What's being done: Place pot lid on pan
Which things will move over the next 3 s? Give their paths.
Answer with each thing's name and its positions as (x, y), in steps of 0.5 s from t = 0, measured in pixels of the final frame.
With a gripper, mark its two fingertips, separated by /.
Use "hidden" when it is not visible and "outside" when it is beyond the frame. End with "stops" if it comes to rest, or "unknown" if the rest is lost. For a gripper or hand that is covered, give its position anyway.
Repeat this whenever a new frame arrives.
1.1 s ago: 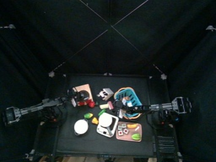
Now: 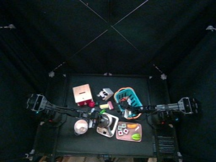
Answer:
robot's left gripper: (104, 119)/(103, 125) (108, 120)/(107, 126) (108, 118)/(107, 124) (108, 117)/(107, 123) (108, 117)/(107, 123) (108, 117)/(107, 123) (109, 118)/(108, 124)

